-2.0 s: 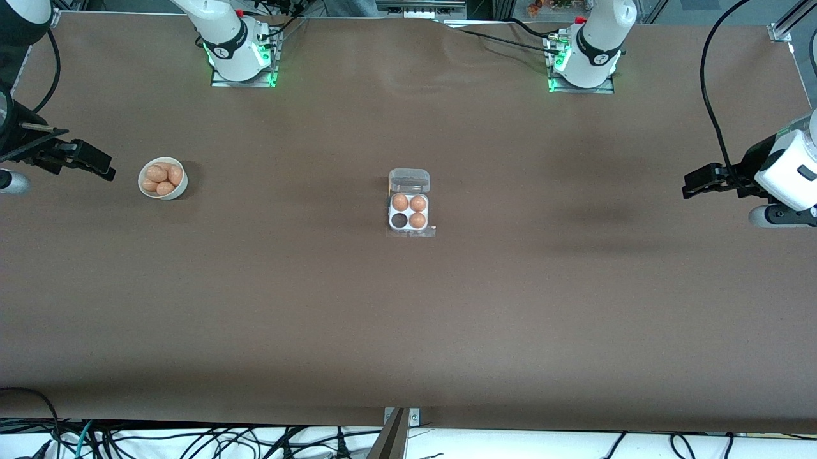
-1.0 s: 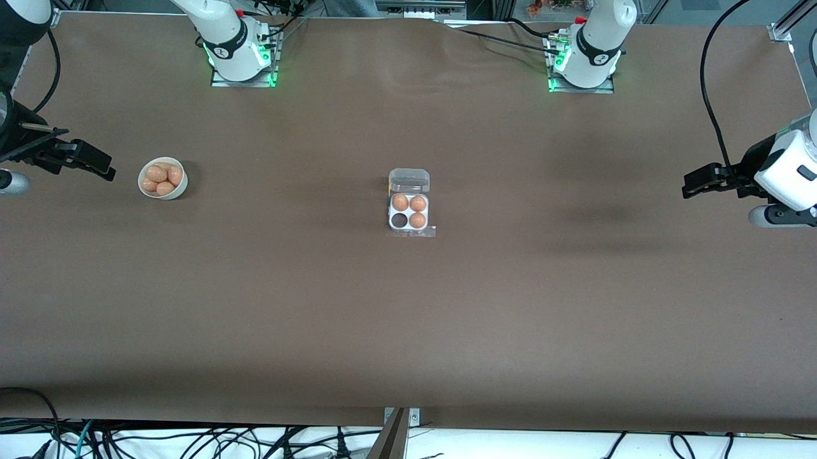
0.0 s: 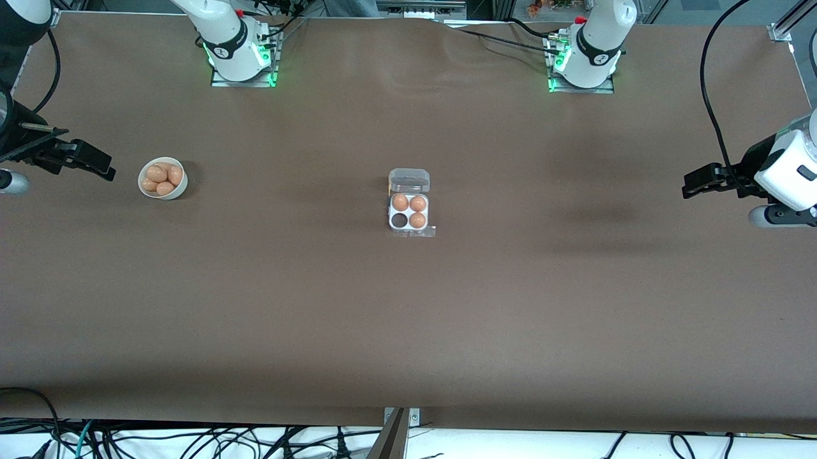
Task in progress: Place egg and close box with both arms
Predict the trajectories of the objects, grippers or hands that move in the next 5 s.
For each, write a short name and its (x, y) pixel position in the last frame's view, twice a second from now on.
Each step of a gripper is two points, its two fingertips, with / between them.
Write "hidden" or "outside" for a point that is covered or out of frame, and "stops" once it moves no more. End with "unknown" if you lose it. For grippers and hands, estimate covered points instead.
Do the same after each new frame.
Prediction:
robot's right gripper: (62, 170)/(111, 176) (62, 170)/(111, 176) (62, 170)/(111, 176) (91, 169)/(135, 175) (113, 180)/(152, 188) (122, 178)/(159, 183) (129, 173)/(163, 176) (132, 172)/(166, 174) (137, 171)/(169, 173) (144, 171)/(169, 173) (147, 171)/(167, 172)

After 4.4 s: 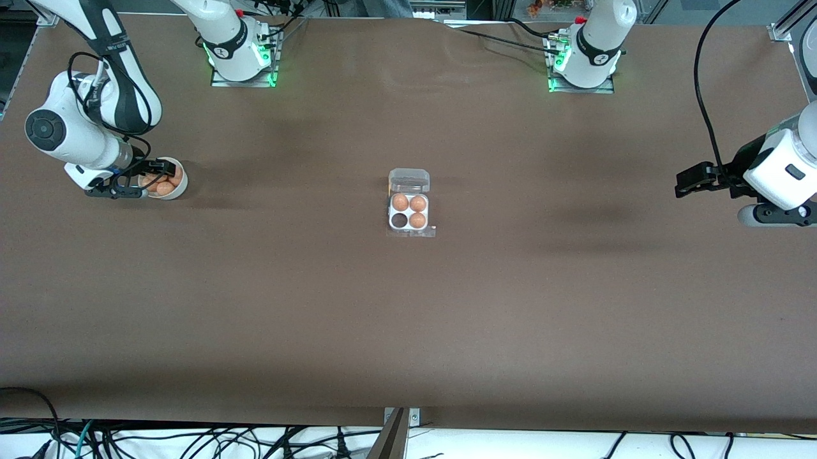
brown egg: (156, 173) (156, 173) (157, 172) (157, 171) (156, 173) (173, 183) (236, 195) (324, 205) (379, 212) (399, 217) (401, 218)
robot's right gripper: (143, 171)/(170, 173) (147, 171)/(167, 172) (148, 171)/(166, 172) (147, 172)/(164, 172) (136, 171)/(154, 172) (150, 180)/(169, 181) (219, 197)/(238, 201) (314, 197)/(331, 204) (371, 200)/(386, 208) (396, 206)/(411, 214) (395, 207)/(409, 215)

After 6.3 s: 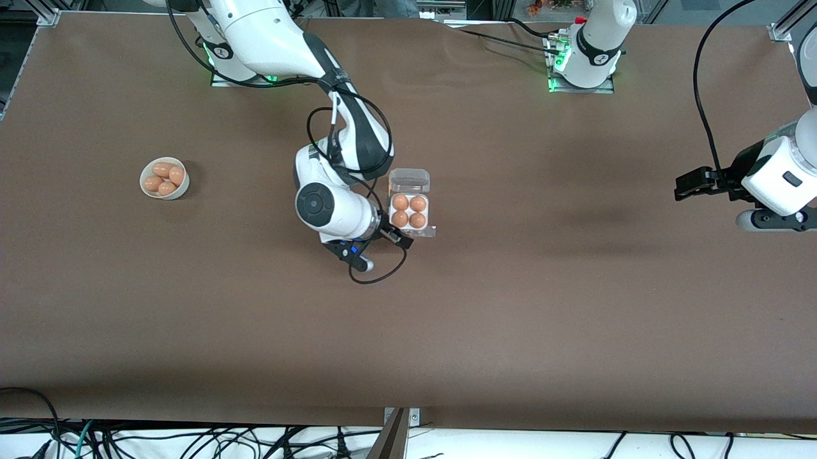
robot's left gripper: (678, 195)/(728, 195) (678, 195)/(728, 195) (678, 196)/(728, 195) (680, 196)/(730, 195) (685, 196)/(736, 196) (683, 196)/(734, 196) (596, 170)/(626, 173) (488, 146)/(489, 146) (440, 145)/(440, 145) (418, 150)/(419, 150) (412, 155)/(412, 155)
robot's right gripper: (377, 220)/(405, 238) (330, 235)/(359, 254) (261, 244)/(294, 259) (191, 236)/(232, 247) (95, 204)/(143, 208) (39, 160)/(91, 167) (56, 159)/(106, 164) stops

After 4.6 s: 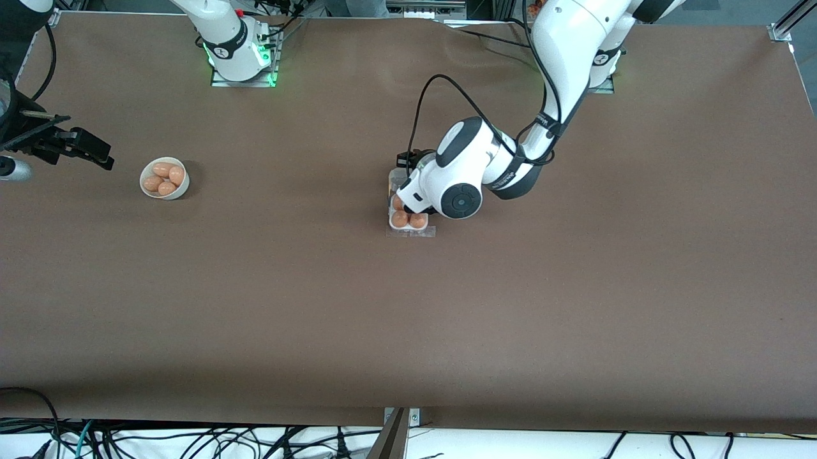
robot's left gripper: (415, 151)/(415, 151) (412, 158)/(412, 158) (414, 167)/(415, 167) (417, 181)/(418, 181) (462, 224)/(471, 223) (559, 259)/(599, 251) (623, 267)/(666, 255) (688, 241)/(737, 232) (713, 200)/(763, 196) (710, 168)/(760, 165) (695, 156)/(746, 156)

